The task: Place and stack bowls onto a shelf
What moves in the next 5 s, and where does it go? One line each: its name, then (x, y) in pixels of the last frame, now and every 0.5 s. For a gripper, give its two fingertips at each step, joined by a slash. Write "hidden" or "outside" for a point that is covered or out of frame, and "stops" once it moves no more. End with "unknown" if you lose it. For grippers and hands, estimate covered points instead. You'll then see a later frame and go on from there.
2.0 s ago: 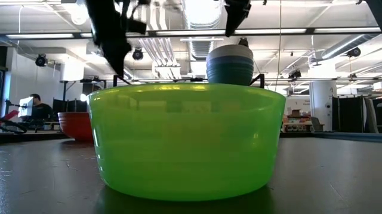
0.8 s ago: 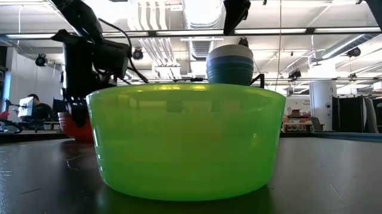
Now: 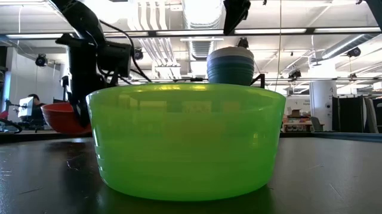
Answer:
red bowl: (70, 118) (72, 104) (82, 87) (119, 52) (156, 18) (173, 3) hidden hidden hidden hidden (213, 3)
robot's left gripper: (86, 125)/(86, 125) (93, 106)/(93, 106) (98, 55)/(98, 55) outside outside outside outside outside outside outside outside
robot's right gripper: (225, 33)/(226, 35) (225, 33)/(226, 35) (224, 15)/(222, 19) outside outside outside outside outside outside outside outside

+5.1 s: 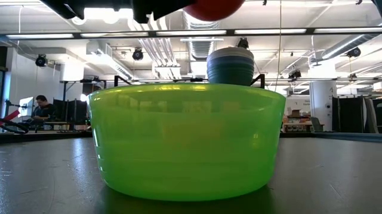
red bowl: (213, 3) (211, 8) (226, 21) (236, 18) (236, 28) (234, 40) (233, 50) (231, 58) stops
robot's left gripper: outside (190, 4)/(196, 13) (181, 13)/(190, 25) (174, 18)/(186, 29) (167, 23)/(180, 34) (166, 25)/(180, 35) (152, 30)/(168, 40) (149, 47)/(166, 56) (158, 54)/(175, 48) (161, 88)/(180, 88) (155, 107)/(175, 110)
robot's right gripper: outside outside outside outside (223, 20)/(223, 20) (221, 45)/(221, 45) (223, 46)/(225, 47) (223, 33)/(226, 35) (227, 25)/(229, 28) (231, 26)/(234, 29) (232, 27)/(234, 30)

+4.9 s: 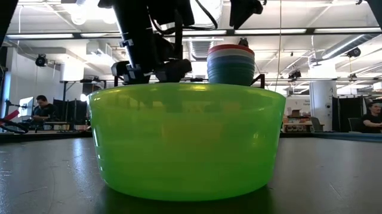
orange translucent bowl: (193, 134) (193, 134) (193, 134) (191, 128) (177, 79) (168, 61) (164, 67) (169, 81) stops
robot's left gripper: (153, 107)/(172, 111) (159, 119)/(181, 121) (165, 140)/(176, 143) (172, 127)/(173, 127) (166, 70)/(166, 70) (162, 70)/(162, 70) (155, 73)/(155, 73) (160, 90)/(160, 90) (157, 85)/(158, 85) (158, 69)/(163, 68) (167, 49)/(170, 47)
robot's right gripper: (231, 26)/(234, 29) (233, 30)/(235, 33) (233, 30)/(235, 33) (232, 30)/(234, 33) (230, 29)/(232, 32) (229, 29)/(231, 32) (230, 29)/(231, 32) (230, 30)/(232, 32) (230, 30)/(232, 32) (231, 30)/(233, 32) (229, 15)/(230, 20)

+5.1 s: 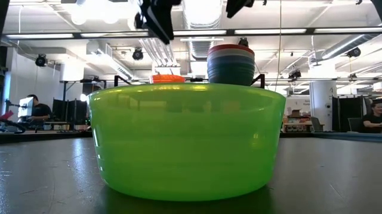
green translucent bowl: (186, 140) (186, 140) (186, 140) (186, 140) (181, 140) (150, 93) (148, 28) (157, 46) (165, 64) (167, 73) (166, 78)
robot's left gripper: (168, 43)/(171, 39) (149, 53)/(153, 49) (152, 73)/(156, 68) (157, 104)/(162, 101) (155, 143)/(159, 147) (148, 124)/(148, 124) (157, 32)/(157, 32) (157, 47)/(157, 47) (159, 70)/(159, 70) (157, 77)/(157, 77) (152, 78)/(156, 77)
robot's right gripper: (230, 11)/(230, 16) outside outside (312, 4)/(306, 13) (328, 6)/(321, 14) outside/(321, 9) outside outside outside stops

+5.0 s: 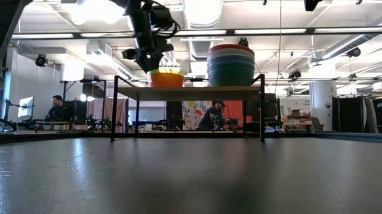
yellow translucent bowl: hidden hidden hidden hidden hidden hidden (218, 17) (196, 18) (192, 14) (191, 17) (191, 22)
robot's left gripper: (152, 78)/(156, 77) (152, 60)/(158, 58) (165, 26)/(169, 23) (164, 4)/outside (164, 3)/outside outside outside outside outside outside outside
robot's right gripper: outside/(317, 1) outside/(327, 4) outside outside outside outside outside (211, 16)/(211, 16) (208, 14)/(208, 14) (210, 17)/(210, 17) (211, 27)/(211, 27)

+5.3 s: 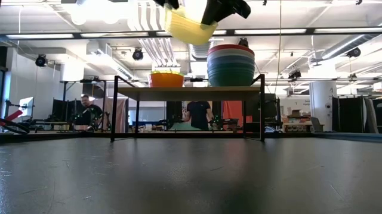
yellow translucent bowl: (190, 25) (186, 20) (182, 19) (179, 36) (174, 53) (169, 66) (166, 72) (165, 75) stops
robot's left gripper: (170, 9)/(176, 8) (173, 15)/(174, 15) (173, 18)/(173, 18) (173, 33)/(173, 33) (163, 53)/(163, 53) (157, 66)/(157, 66) (157, 75)/(157, 75) (153, 72)/(156, 71) (157, 46)/(162, 44) (103, 31)/(105, 26) outside
robot's right gripper: (206, 24)/(206, 24) (204, 19)/(205, 19) (203, 7)/(204, 12) outside outside outside/(240, 7) outside/(244, 10) outside/(245, 10) (250, 2)/(249, 12) (254, 10)/(252, 20) (258, 24)/(256, 32)

